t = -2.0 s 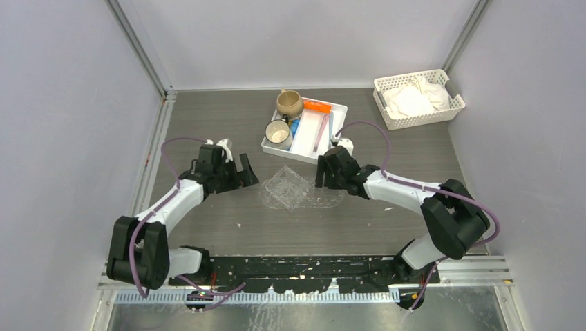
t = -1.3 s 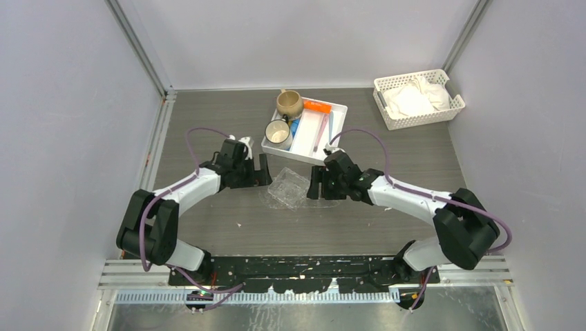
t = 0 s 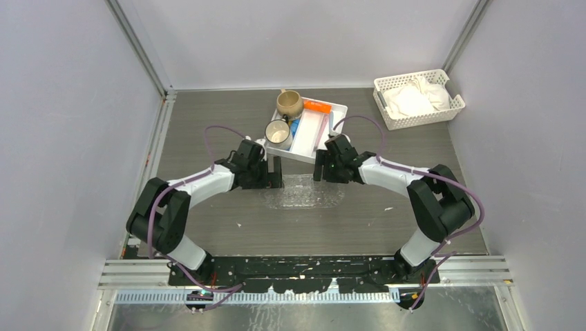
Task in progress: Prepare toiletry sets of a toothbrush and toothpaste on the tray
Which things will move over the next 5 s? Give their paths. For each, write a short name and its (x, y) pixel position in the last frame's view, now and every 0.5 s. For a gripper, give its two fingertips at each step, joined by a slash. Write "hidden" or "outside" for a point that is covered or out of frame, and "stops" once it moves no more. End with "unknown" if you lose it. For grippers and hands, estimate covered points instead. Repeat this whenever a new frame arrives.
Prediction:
white mug with dark rim: (278, 133) (278, 133) (278, 133) (278, 133) (276, 133) (276, 133) (277, 133) (280, 133) (285, 131) (320, 154) (341, 183)
robot's left gripper: (261, 186)/(284, 185) (263, 185)/(287, 184) (256, 177)/(280, 176) (240, 167)/(265, 164) (238, 175)/(263, 172) (239, 179)/(263, 177) stops
robot's right gripper: (313, 178)/(331, 180) (316, 174)/(333, 176) (327, 160)/(347, 162) (302, 119)/(316, 120) (286, 136)/(301, 135) (286, 138)/(302, 137) (283, 127)/(298, 126) (277, 135)/(291, 134) (289, 136)/(293, 136) (337, 140)/(341, 139) (353, 193)/(357, 193)

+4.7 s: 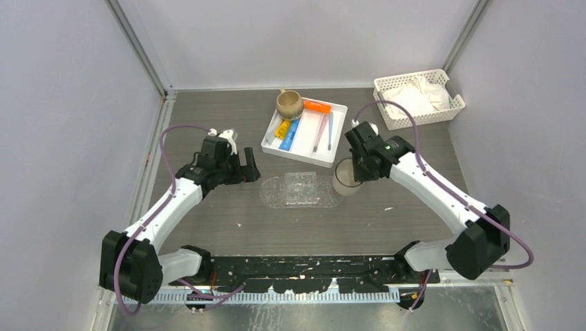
white mug with dark rim: (348, 176) (335, 188) (333, 184) stops
tan mug: (289, 103) (289, 103) (289, 103) (289, 103) (289, 103) (289, 103) (289, 103) (289, 104) (290, 106) (284, 113) (273, 128)
robot's left gripper: (234, 178)/(259, 175) (234, 178)/(259, 175) (234, 178)/(259, 175) (234, 178)/(259, 175) (234, 178)/(259, 175) (253, 139)/(273, 136) (265, 109)/(282, 105) (269, 88)/(285, 84) (276, 109)/(289, 107) (277, 116)/(281, 115) (261, 107)/(266, 107)
robot's right gripper: (358, 178)/(362, 178) (346, 192)/(349, 192) (343, 187)/(346, 187) (340, 184)/(347, 184) (340, 164)/(365, 163) (338, 146)/(363, 147) (343, 165)/(365, 165) (340, 167)/(362, 167) (338, 170)/(359, 170) (335, 171)/(355, 171) (336, 172)/(355, 173)

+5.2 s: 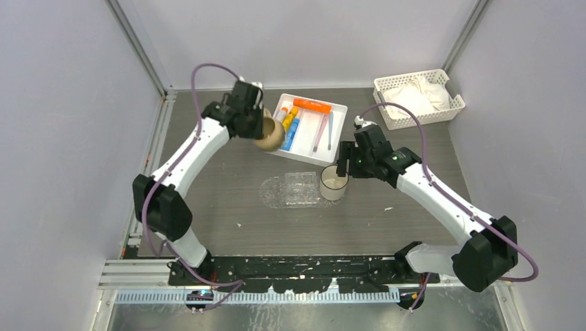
tan mug: (269, 133) (260, 182) (264, 186) (269, 188) (274, 187) stops
robot's left gripper: (256, 137)/(261, 137) (245, 185)/(250, 185) (246, 189)/(251, 190) (256, 187)/(262, 188) (259, 184)/(268, 186) (245, 180)/(272, 183) (228, 157)/(256, 157) (227, 165)/(255, 166) (231, 168)/(259, 169) stops
robot's right gripper: (338, 171)/(357, 172) (345, 173)/(365, 174) (345, 176)/(365, 177) (343, 179)/(363, 180) (343, 181)/(363, 182) (342, 180)/(361, 181) (324, 128)/(338, 130) (331, 113)/(341, 120) (327, 105)/(334, 113) (325, 106)/(330, 112) (325, 108)/(325, 108)

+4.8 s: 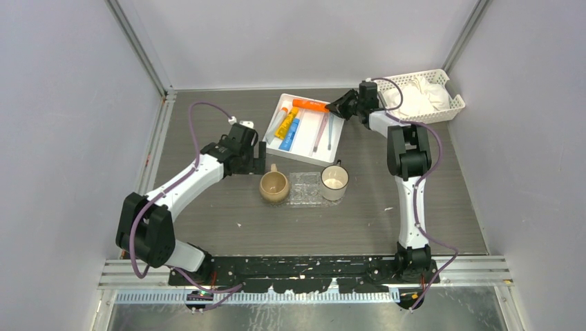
orange toothpaste tube: (311, 105) (312, 104) (307, 100) (320, 130) (319, 157) (314, 171) (311, 170) (309, 173) (309, 176) stops
robot's left gripper: (233, 168)/(260, 169) (232, 171)/(259, 172) (225, 169)/(253, 169) (223, 174)/(251, 173) (223, 176)/(250, 174) stops
robot's right gripper: (325, 108)/(325, 109) (325, 105)/(325, 105) (316, 85)/(317, 85) (328, 120)/(328, 120) (320, 159)/(320, 159) (316, 159)/(316, 159) (312, 159)/(312, 159) (310, 163)/(310, 163) stops

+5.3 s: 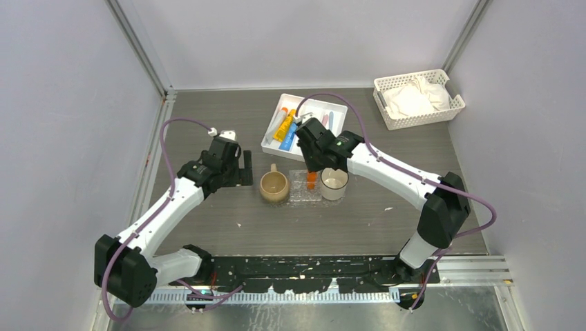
robot's left gripper: (220, 179)/(248, 178) (225, 162)/(252, 159) (262, 125)/(279, 122) (262, 130)/(274, 130) (265, 137)/(272, 136) (266, 137)/(271, 137) (268, 135)/(275, 135) stops
robot's right gripper: (310, 165)/(316, 163) (308, 157)/(326, 151) (338, 144)/(358, 141) (334, 154)/(350, 153) (333, 155)/(348, 154) (333, 155)/(347, 154) stops

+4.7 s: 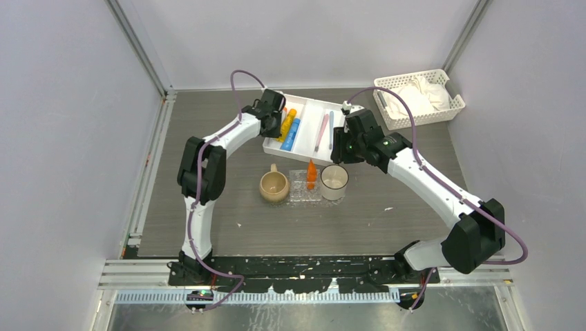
white tube with orange cap: (278, 124) (278, 124) (278, 123) (274, 119) (268, 114) (271, 134) (272, 144) (271, 141) stops
robot's left gripper: (272, 135)/(276, 136) (272, 138)/(276, 138) (271, 136)/(272, 136) (265, 125)/(266, 125) (261, 117)/(262, 117) (265, 132)/(266, 132) (264, 145)/(265, 145) (258, 157)/(260, 158) (258, 144)/(261, 145) (257, 147)/(260, 147) (253, 149)/(261, 149)

